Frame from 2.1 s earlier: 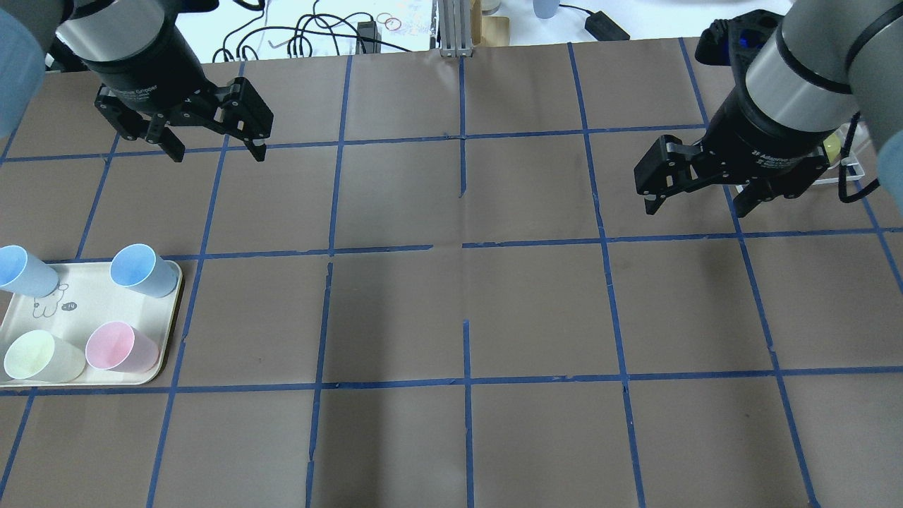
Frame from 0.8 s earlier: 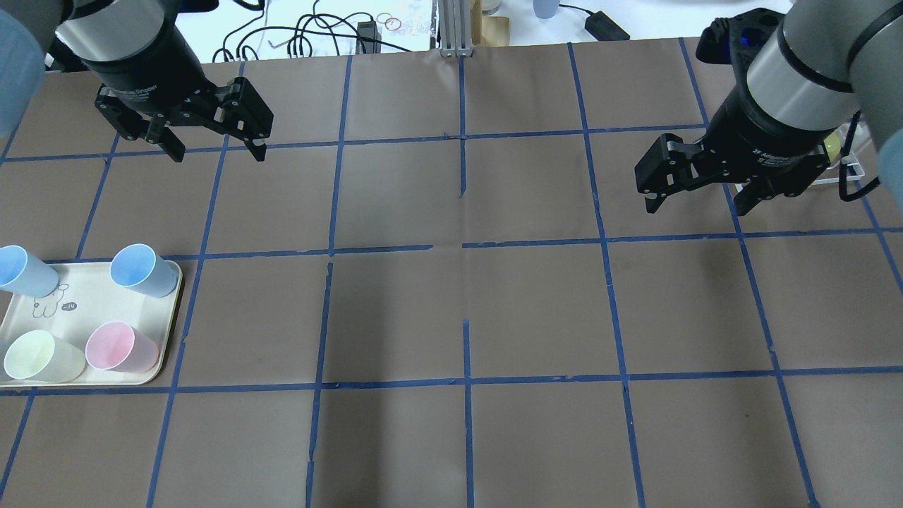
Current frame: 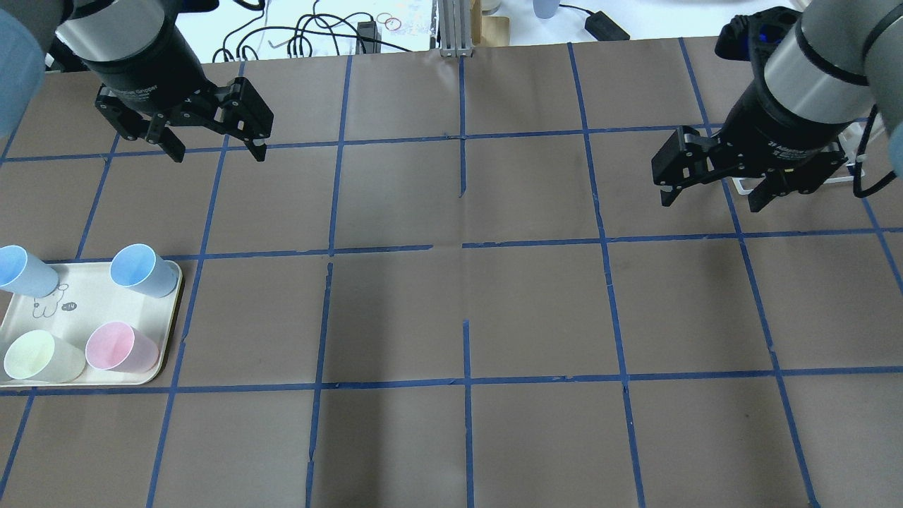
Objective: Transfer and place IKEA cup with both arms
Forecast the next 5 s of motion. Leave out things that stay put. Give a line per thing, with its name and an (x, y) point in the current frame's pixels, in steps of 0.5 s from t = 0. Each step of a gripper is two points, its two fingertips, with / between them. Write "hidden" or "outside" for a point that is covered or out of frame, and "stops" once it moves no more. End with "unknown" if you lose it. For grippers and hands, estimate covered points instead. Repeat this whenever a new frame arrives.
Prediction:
yellow cup: hidden hidden (803, 164) (803, 164) (803, 164) (803, 164) (803, 164) (803, 164) (802, 164) (806, 160) (820, 150)
robot's right gripper: (668, 200)/(749, 205) (733, 180)/(808, 184) (785, 156)/(850, 146) (809, 151)/(866, 134) (805, 154)/(860, 137) (795, 157)/(848, 141) (784, 154)/(834, 139) (783, 154)/(833, 139) (785, 155)/(831, 141) (792, 153)/(828, 142) (811, 137)/(849, 125)

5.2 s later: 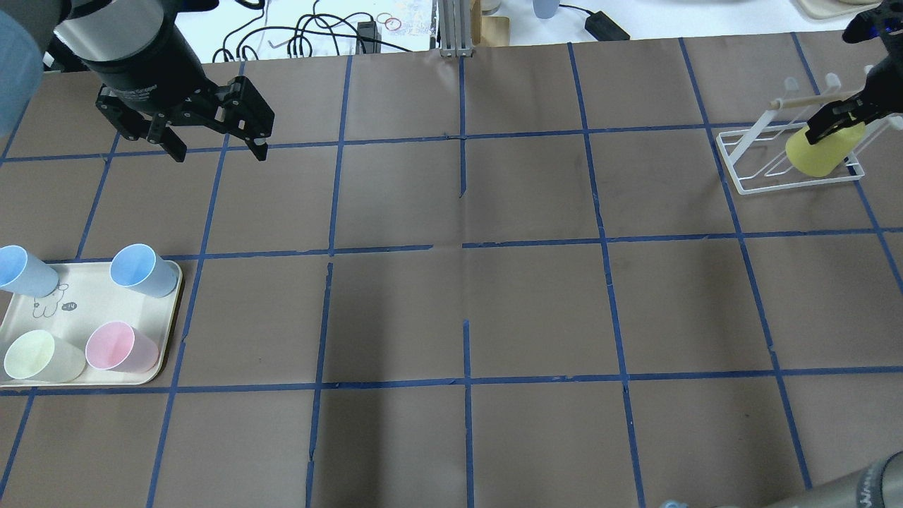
yellow cup: (824, 147) (860, 133) (792, 142) (646, 164) (544, 158) (456, 143) (411, 111) (410, 109) (406, 110) stops
robot's left gripper: (175, 157)/(252, 156) (175, 158)/(252, 156) (184, 175)/(259, 170) (217, 190)/(281, 171) (273, 189)/(310, 148) (319, 160)/(323, 98) (336, 149)/(326, 80) (357, 173)/(349, 105) (370, 183)/(365, 114) (387, 180)/(384, 117) (392, 163)/(390, 120)
robot's right gripper: (822, 131)/(862, 117) (849, 120)/(893, 105) (778, 127)/(823, 119) (631, 146)/(681, 149) (495, 138)/(540, 160) (427, 91)/(461, 138) (416, 73)/(433, 133) (416, 73)/(427, 134) stops

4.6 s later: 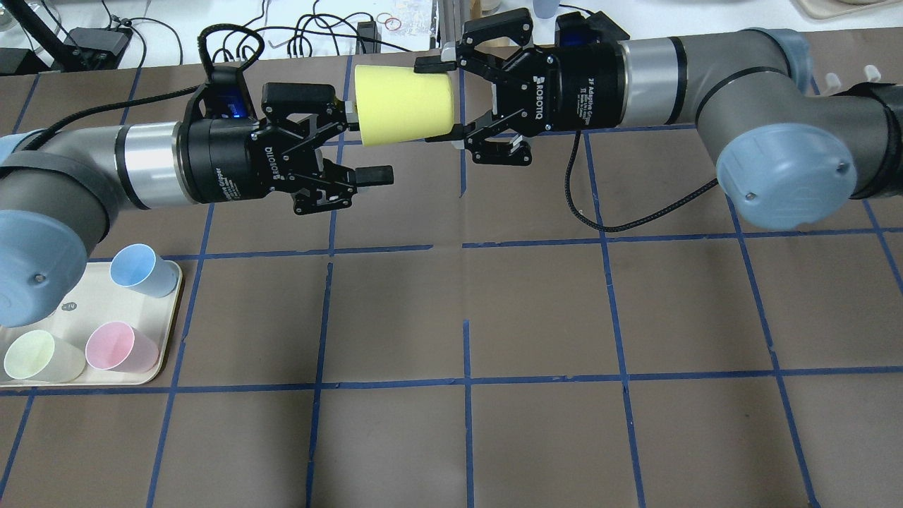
yellow cup: (404, 103) (404, 106) (403, 107) (402, 107) (400, 108) (398, 113) (318, 150) (236, 189) (144, 217) (65, 232) (39, 244)
robot's left gripper: (388, 177)/(385, 116) (393, 161)/(391, 122) (393, 145)/(393, 137) (391, 142)/(391, 136) (391, 141)/(391, 138) (387, 145)/(387, 143) (325, 193)/(326, 191) (217, 224)/(219, 223) (107, 226)/(110, 226) (7, 234)/(9, 234) outside
robot's right gripper: (410, 70)/(420, 132) (410, 72)/(420, 134) (410, 73)/(420, 135) (410, 76)/(421, 137) (424, 57)/(437, 143) (510, 26)/(514, 111) (568, 89)/(595, 155) (633, 146)/(689, 192) (643, 193)/(720, 214) (643, 204)/(723, 206) (648, 208)/(726, 213)

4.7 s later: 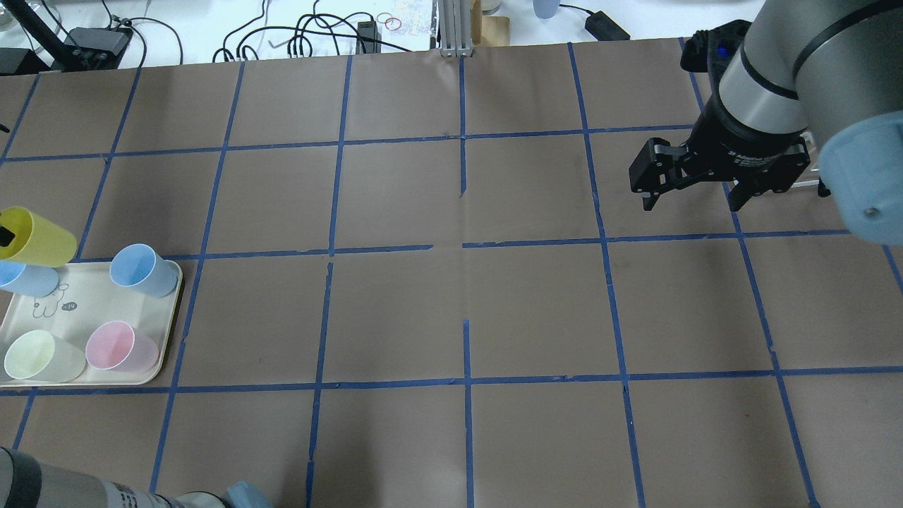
yellow cup: (34, 238) (45, 249) (55, 260) (64, 266) (71, 267) (75, 269) stops
robot's left gripper: outside outside (12, 270)/(14, 270) (26, 272)/(27, 272) (34, 273)/(35, 273) (38, 275)/(39, 275) (40, 277)/(42, 277) (42, 278)/(43, 278) (31, 275)/(51, 276) (19, 257)/(50, 260) (7, 210)/(48, 217)
robot's right gripper: (649, 205)/(728, 206) (646, 213)/(725, 222) (648, 218)/(727, 227) (651, 217)/(731, 226) (654, 219)/(735, 228) stops

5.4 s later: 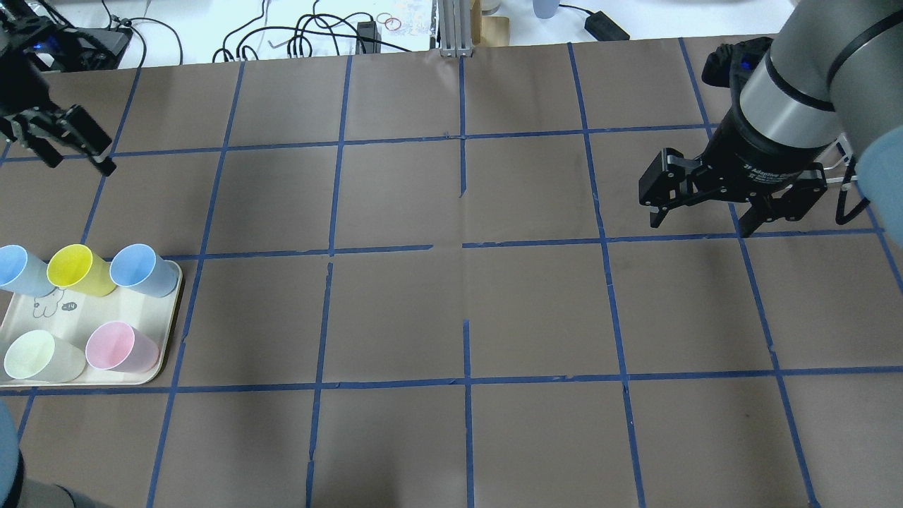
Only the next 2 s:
robot's left gripper: (62, 151)/(119, 160) (158, 131)/(228, 137) (172, 157)/(247, 159) (170, 146)/(245, 148) (171, 149)/(246, 149)

